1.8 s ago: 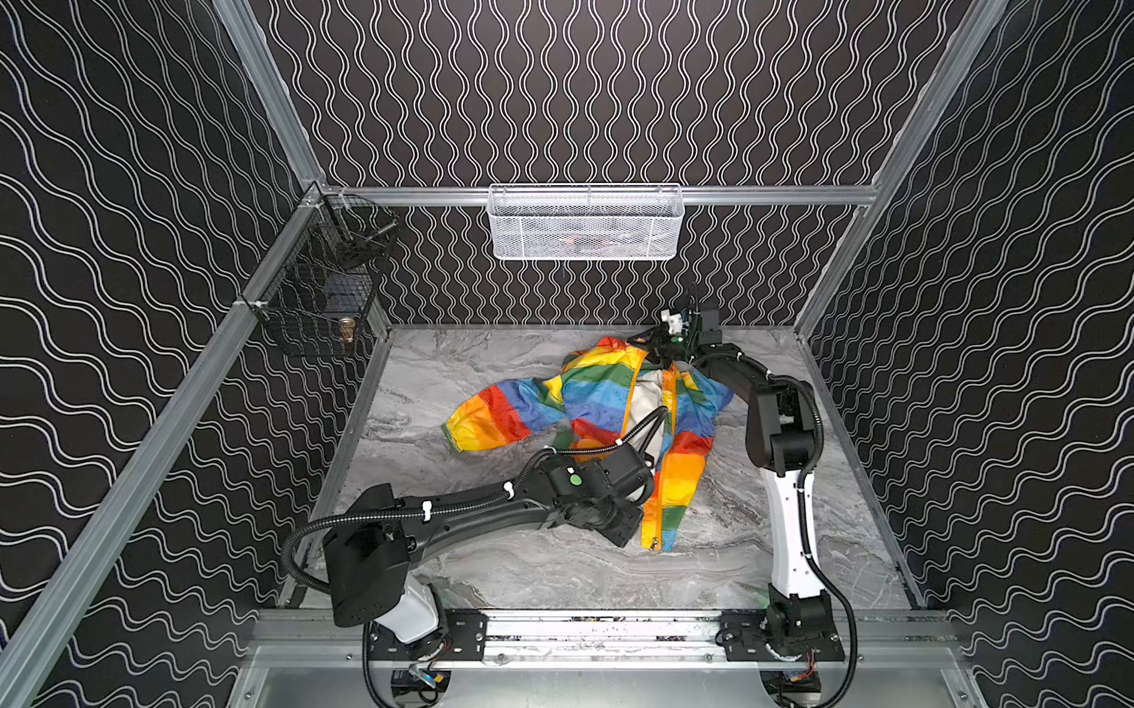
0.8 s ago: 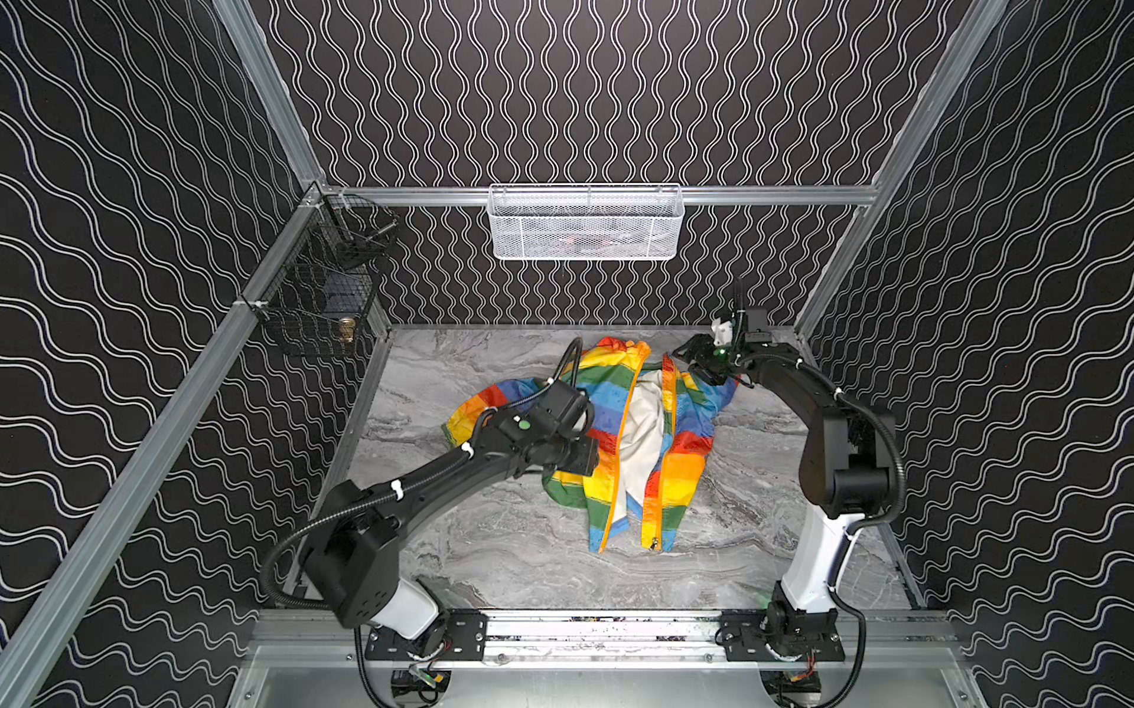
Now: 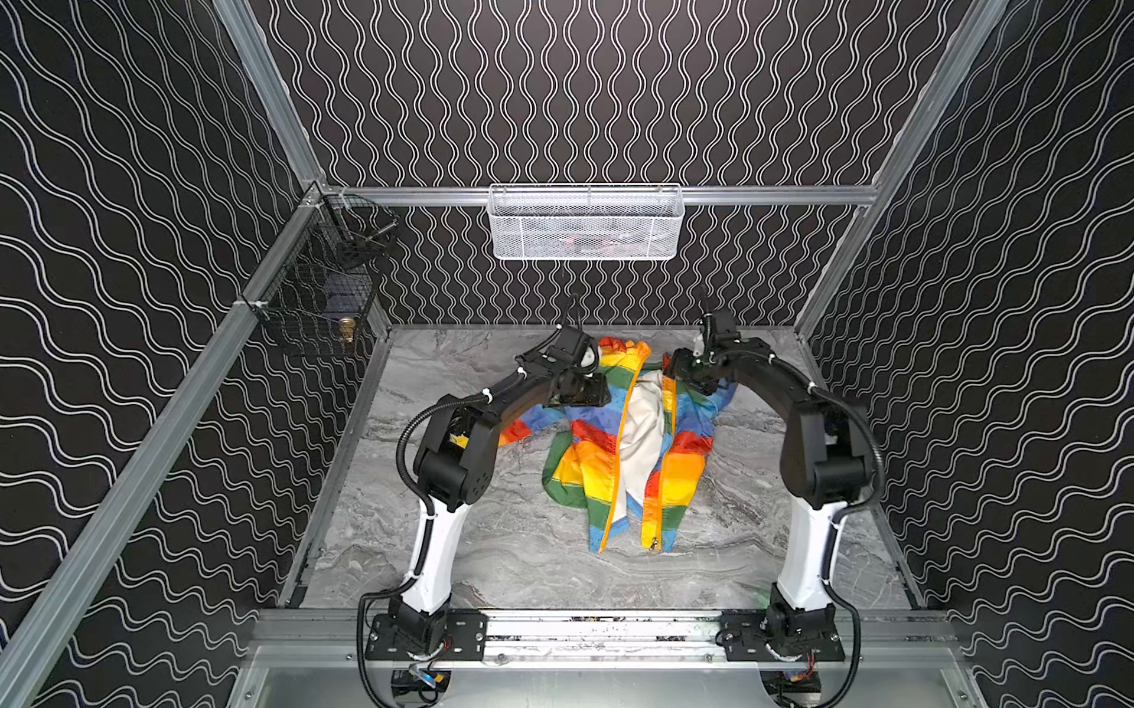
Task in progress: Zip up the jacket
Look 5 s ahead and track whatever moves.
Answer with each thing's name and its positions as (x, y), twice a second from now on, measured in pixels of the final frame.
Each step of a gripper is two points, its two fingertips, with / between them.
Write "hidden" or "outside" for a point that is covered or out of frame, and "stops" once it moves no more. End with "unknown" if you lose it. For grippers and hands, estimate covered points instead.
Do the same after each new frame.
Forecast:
rainbow striped jacket: (610, 430) (610, 430) (608, 426) (608, 423) (608, 423) (608, 423) (607, 423) (606, 422) (604, 416) (601, 407) (598, 400)
robot's left gripper: (597, 399)/(611, 399) (590, 398)/(603, 396) (585, 394)/(596, 392) (577, 381)/(590, 379) (595, 395)/(611, 394) (624, 457)/(641, 457) (625, 468)/(641, 466) (631, 472)/(648, 470) (636, 466)/(651, 464) (625, 437)/(639, 434) (625, 426)/(640, 426)
robot's right gripper: (665, 372)/(686, 384) (662, 367)/(681, 377) (667, 353)/(671, 355) (654, 334)/(658, 338) (666, 351)/(682, 363) (653, 414)/(669, 424) (662, 434)/(680, 444) (663, 433)/(682, 445) (654, 422)/(671, 435) (650, 403)/(666, 416) (663, 380)/(680, 393)

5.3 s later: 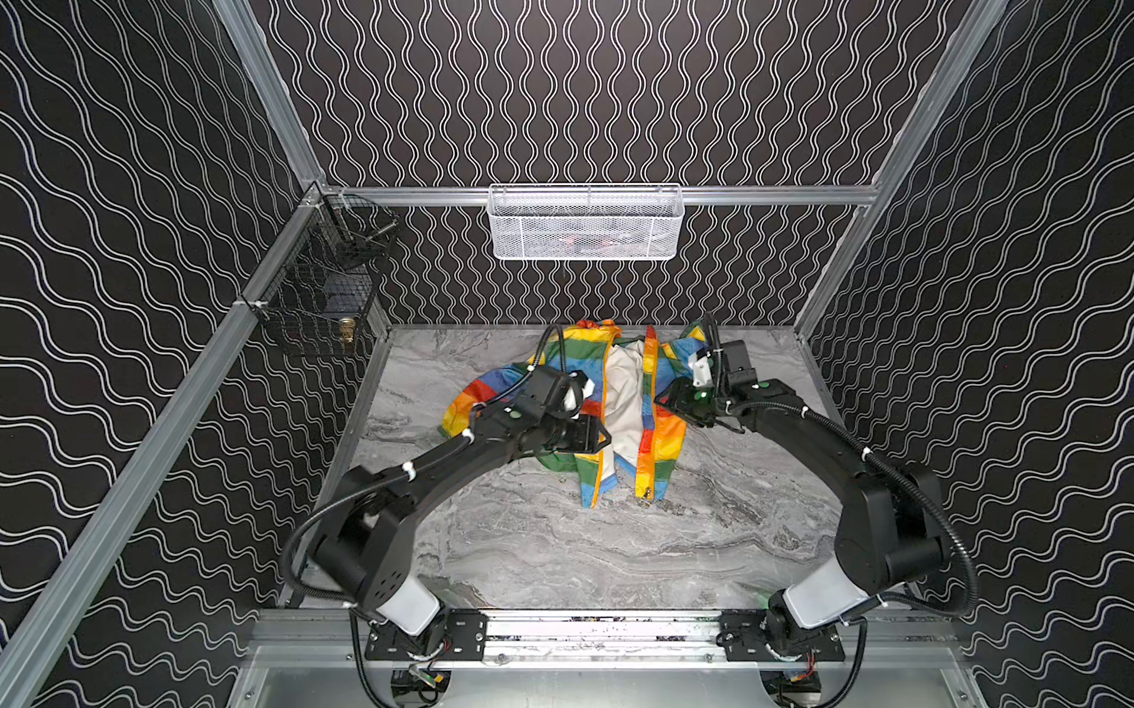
robot's left gripper: (594, 438)/(611, 439) (548, 473)/(564, 468) (556, 477)/(570, 471) (561, 482)/(571, 477) (564, 486)/(572, 482) (564, 486)/(572, 482) (564, 485)/(573, 481) (556, 481)/(568, 474) (530, 482)/(548, 472) (538, 452)/(558, 449) (557, 441)/(576, 441)
robot's right gripper: (656, 399)/(671, 409) (591, 442)/(605, 450) (589, 458)/(603, 467) (583, 464)/(598, 475) (582, 468)/(593, 477) (575, 479)/(584, 486) (576, 492)/(584, 498) (573, 481)/(574, 481) (543, 422)/(544, 422) (538, 412)/(538, 413) (544, 404)/(544, 405)

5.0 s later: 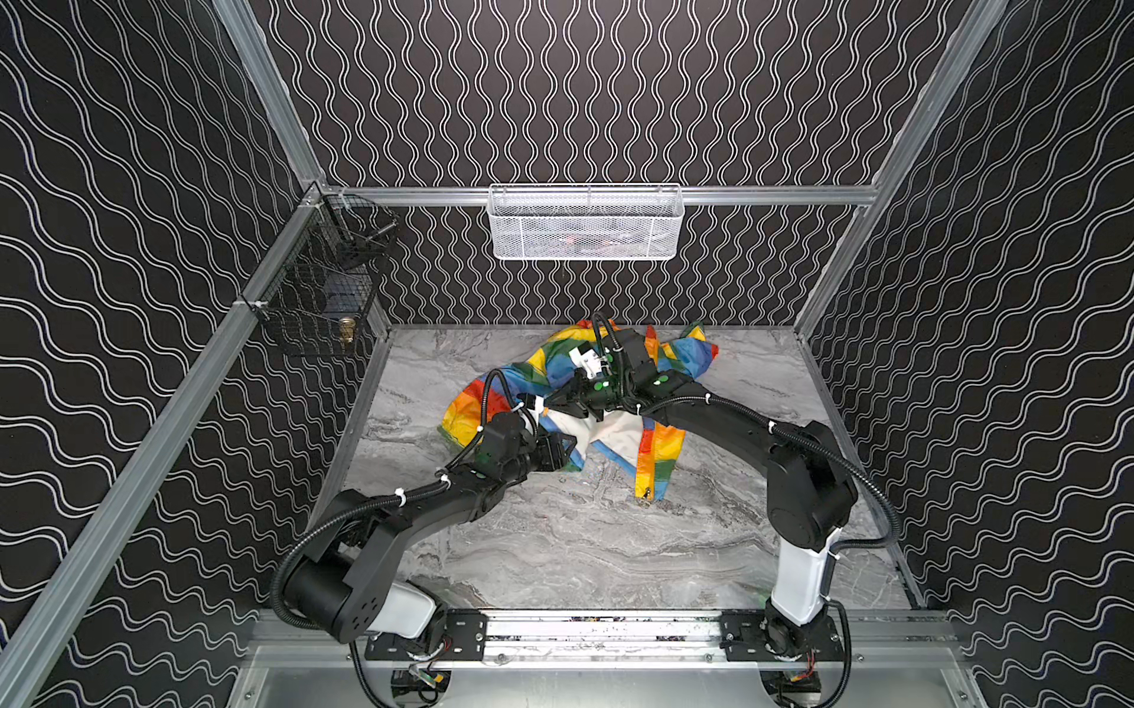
robot's left gripper: (557, 441)/(576, 441) (567, 432)/(569, 432) (519, 423)/(520, 422) (503, 459)/(509, 459) (493, 482)/(516, 476) (537, 494)/(557, 482) (556, 467)/(567, 452) (563, 453)/(570, 439) (562, 449)/(568, 438) (570, 442)/(573, 437) (572, 447)/(572, 447)
robot's right gripper: (544, 404)/(544, 405) (553, 394)/(553, 394) (566, 426)/(566, 426) (568, 453)/(568, 454) (568, 466)/(568, 466) (568, 455)/(569, 455) (563, 446)/(564, 446) (567, 450)/(567, 450) (575, 449)/(575, 449) stops

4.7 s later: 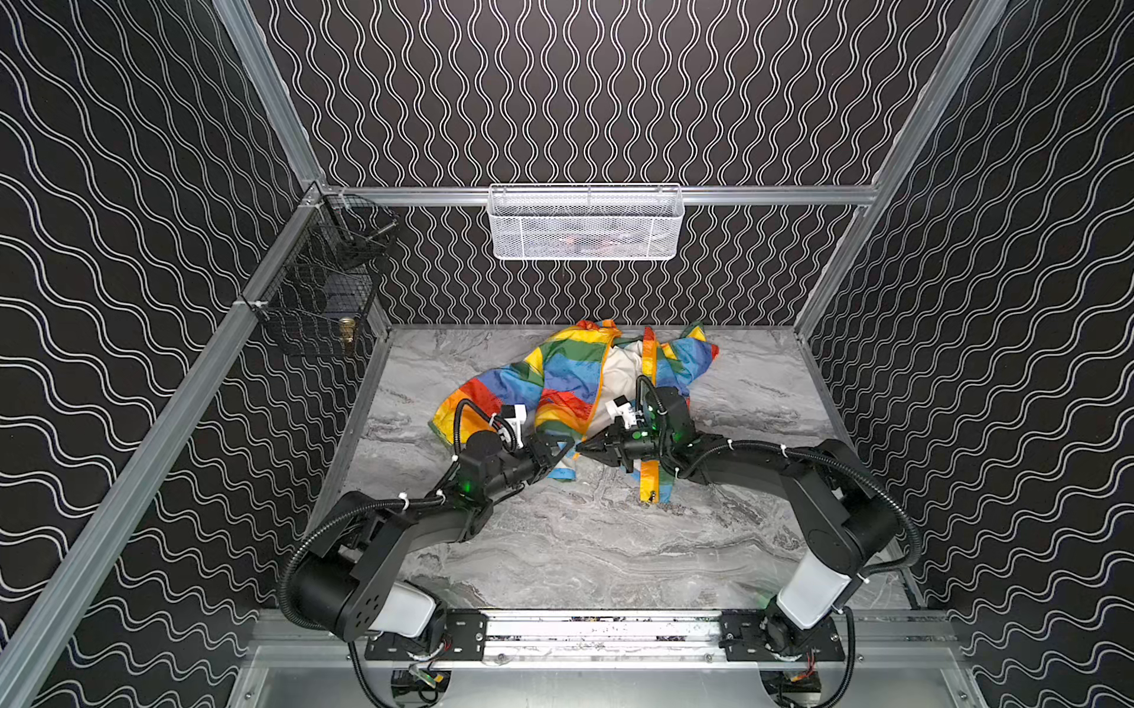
robot's right gripper: (577, 449)/(577, 450) (577, 441)/(582, 454) (576, 442)/(576, 442) (576, 442)/(577, 443) (576, 441)/(576, 441) (576, 441)/(576, 441) (577, 440)/(578, 442) (610, 437)/(618, 450) (662, 474)/(672, 486) (664, 488)/(671, 497) (657, 484)/(665, 494)

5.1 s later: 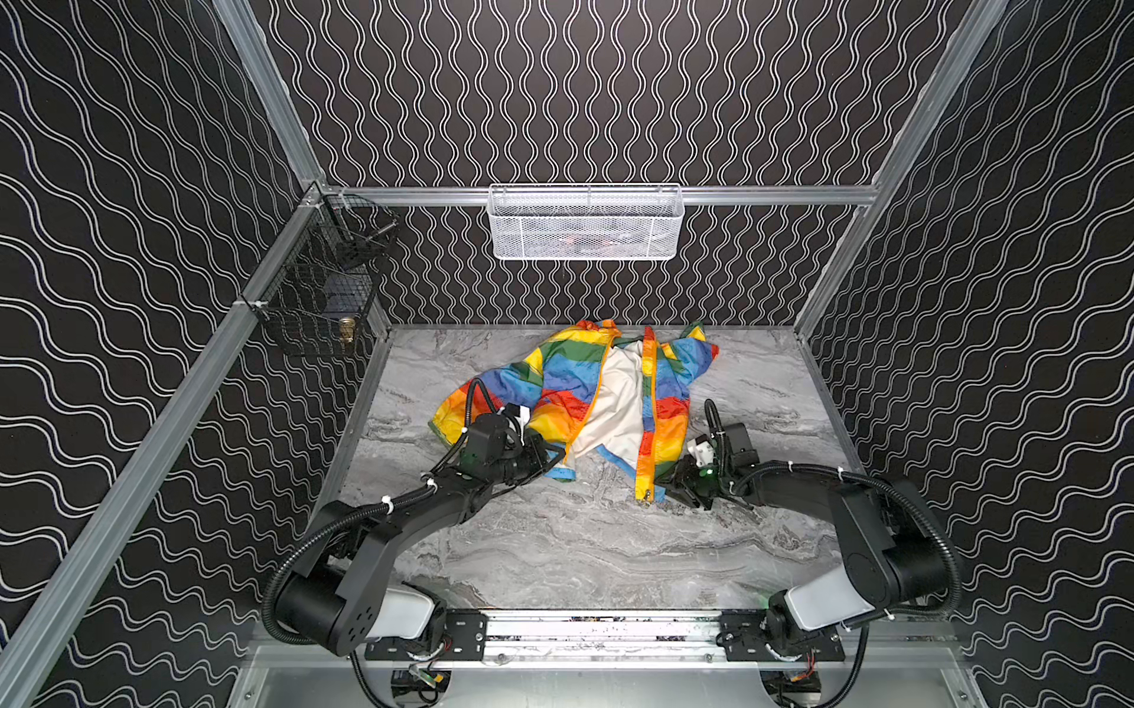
robot's left gripper: (564, 453)/(564, 452) (564, 454)/(564, 454) (563, 453)/(564, 453) (563, 453)/(563, 452) (564, 455)/(564, 455) (600, 482)/(600, 482) (620, 488)/(620, 488) (623, 489)/(623, 489) (619, 488)/(619, 488) (614, 485)/(615, 485) (620, 474)/(621, 473)
robot's right gripper: (656, 482)/(664, 492) (648, 476)/(653, 483) (640, 480)/(646, 488) stops

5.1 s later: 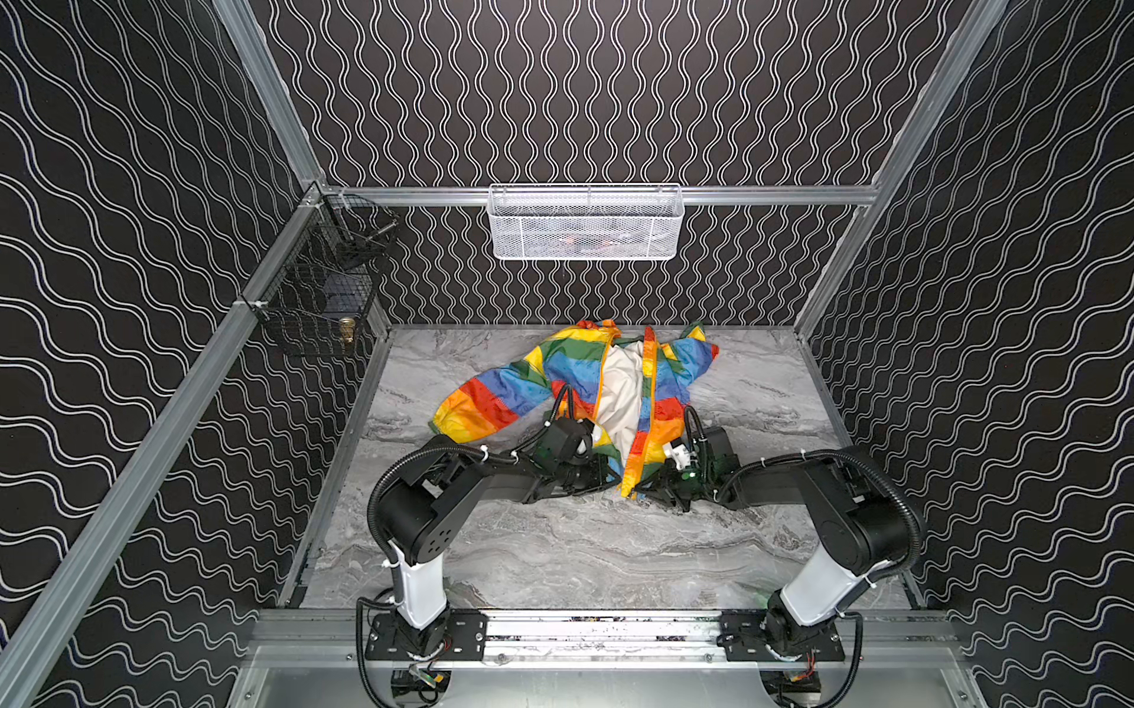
robot's left gripper: (620, 480)/(620, 480) (624, 485)/(625, 485) (627, 489)/(628, 488) (624, 488)/(624, 487) (623, 487)/(624, 487) (602, 441)/(602, 441) (581, 402)/(582, 402) (564, 380)/(564, 380) (559, 377)/(559, 377) (564, 377)/(564, 377) (572, 374)/(572, 374)
robot's right gripper: (636, 490)/(638, 492) (635, 490)/(636, 492) (634, 487)/(638, 493) (637, 489)/(641, 495) (640, 493)/(640, 493) (639, 458)/(640, 459) (656, 404)/(656, 404) (681, 377)/(682, 377) (680, 387)/(681, 387) (671, 386)/(672, 387) (647, 387)/(647, 388)

